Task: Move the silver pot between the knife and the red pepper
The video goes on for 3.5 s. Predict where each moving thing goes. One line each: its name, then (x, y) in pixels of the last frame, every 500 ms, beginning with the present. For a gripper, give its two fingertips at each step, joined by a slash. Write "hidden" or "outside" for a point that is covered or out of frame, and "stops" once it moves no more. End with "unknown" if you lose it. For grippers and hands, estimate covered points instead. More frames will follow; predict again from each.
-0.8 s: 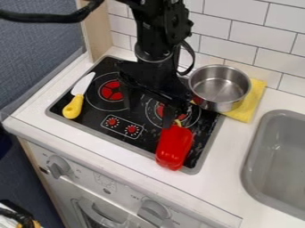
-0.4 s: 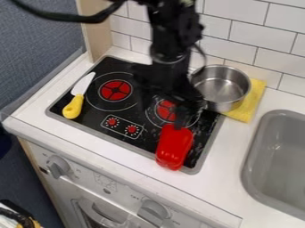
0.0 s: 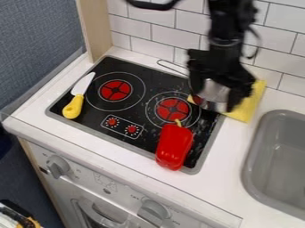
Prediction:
silver pot: (219, 88) (219, 88) (219, 89) (204, 90) (142, 95) (117, 106) (117, 116) (118, 117)
black robot gripper: (195, 94)/(229, 112) (224, 99)/(248, 113) (237, 106)/(244, 112) (224, 103)/(231, 108) (164, 111)/(171, 117) (136, 123)/(144, 129) (130, 126)/(145, 136) (124, 113)/(155, 132)

